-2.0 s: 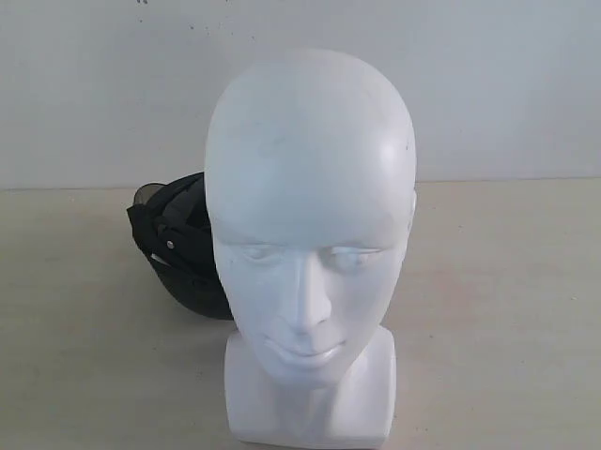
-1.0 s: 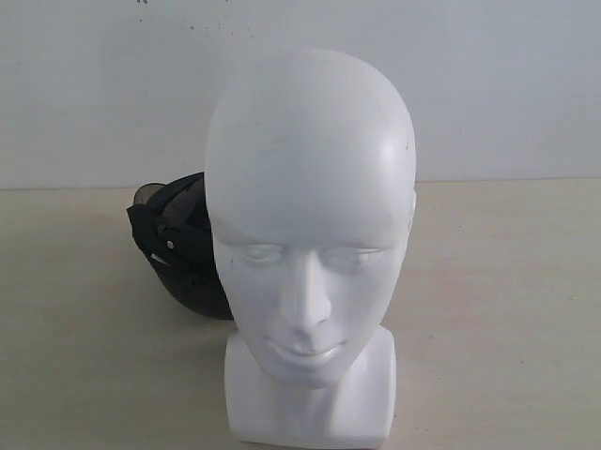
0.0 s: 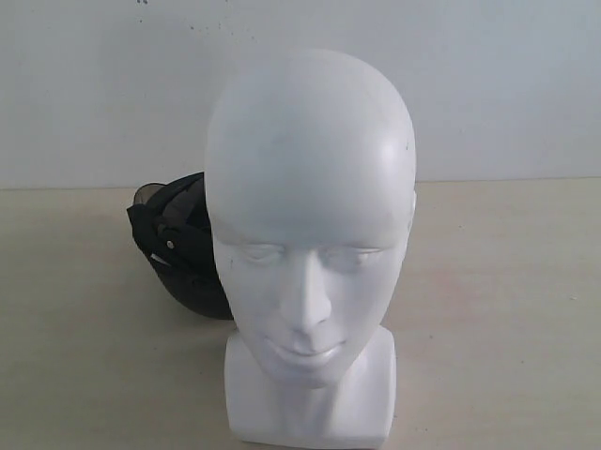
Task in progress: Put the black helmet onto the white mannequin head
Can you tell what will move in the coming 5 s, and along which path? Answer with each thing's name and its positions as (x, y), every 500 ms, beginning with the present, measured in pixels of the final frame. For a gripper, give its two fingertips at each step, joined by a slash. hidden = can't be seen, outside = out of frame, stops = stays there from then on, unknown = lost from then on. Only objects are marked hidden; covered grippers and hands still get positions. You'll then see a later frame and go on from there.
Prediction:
black helmet with tinted visor: (216, 244) (216, 244) (216, 244) (216, 244) (216, 244) (216, 244) (216, 244) (200, 246) (163, 226) (130, 212) (92, 275)
black robot gripper: outside outside outside outside (99, 194)/(151, 188) (109, 209)/(159, 201) (118, 215)/(166, 207) (124, 236)/(150, 232) (73, 215)/(93, 208) (19, 239)/(32, 225) outside

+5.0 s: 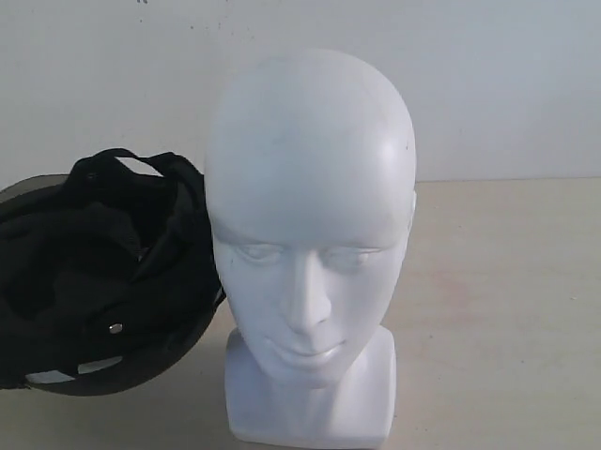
black helmet with tinted visor: (92, 275) (81, 289) (74, 294) (67, 299) (63, 304) (67, 306) (71, 307) stops
black robot gripper: outside outside outside outside outside outside (5, 314)/(45, 246) outside outside outside (0, 323)/(8, 234)

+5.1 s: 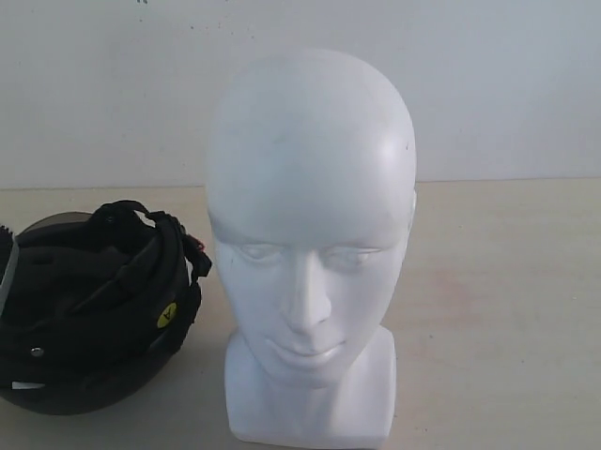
black helmet with tinted visor: (71, 308) (69, 307) (66, 306) (64, 306) (64, 306) (65, 306) (64, 306) (64, 306) (64, 306) (58, 303) (51, 303)
black robot gripper: (0, 323)/(8, 234) (5, 323)/(15, 217) outside outside outside outside outside outside (55, 303)/(43, 267) (63, 299)/(52, 262) (66, 274)/(53, 240)

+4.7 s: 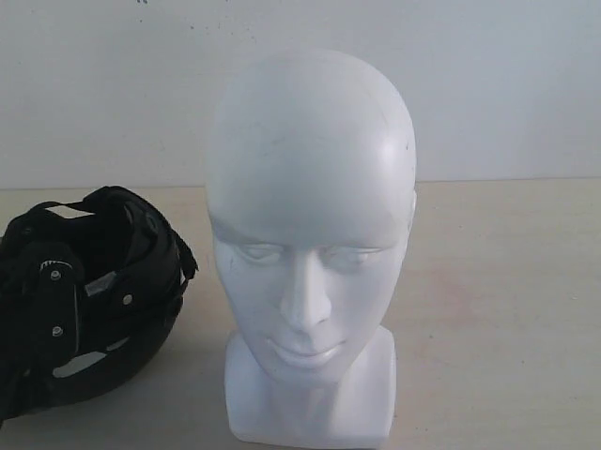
black helmet with tinted visor: (54, 302) (49, 304) (29, 286) (3, 237) (0, 206) hidden hidden (6, 64) (66, 0) (282, 0) (404, 0)
black robot gripper: (64, 298)/(54, 262) (68, 258)/(53, 224) (70, 234)/(52, 202) outside outside outside outside outside outside outside outside

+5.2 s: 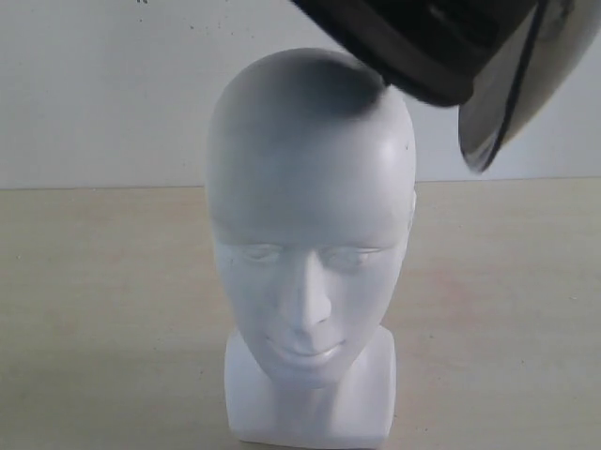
black helmet with tinted visor: (423, 0) (410, 8) (388, 24) (367, 37) (357, 48) (347, 59) (333, 71) (335, 86) (337, 99) (338, 131) (337, 138)
black robot gripper: outside outside outside outside outside outside outside outside (211, 5)/(193, 0) (233, 13)/(219, 0) (235, 14)/(223, 0)

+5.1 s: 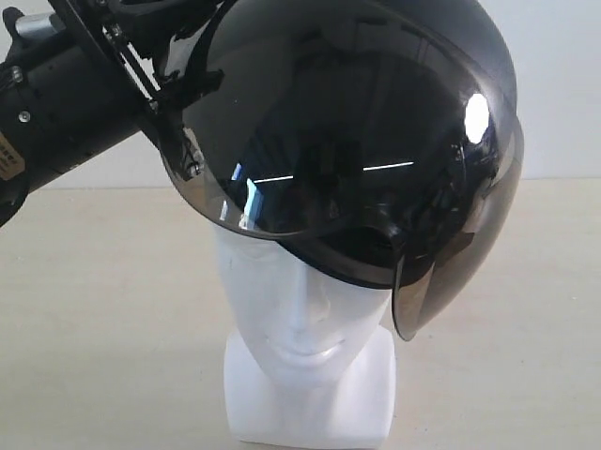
black helmet with tinted visor: (336, 139) (327, 145) (324, 155) (321, 164) (317, 173) (317, 173) (317, 173) (317, 173) (317, 173) (317, 173) (321, 82)
black robot gripper: (235, 14)/(224, 0) (225, 14)/(214, 0) (207, 46)/(197, 31) (188, 78)/(180, 62) (169, 111)/(163, 94) (144, 114)/(137, 95) (118, 117)/(111, 96) (95, 101)/(86, 77) (74, 56)/(62, 27) (160, 146)/(156, 124) (195, 96)/(192, 73)

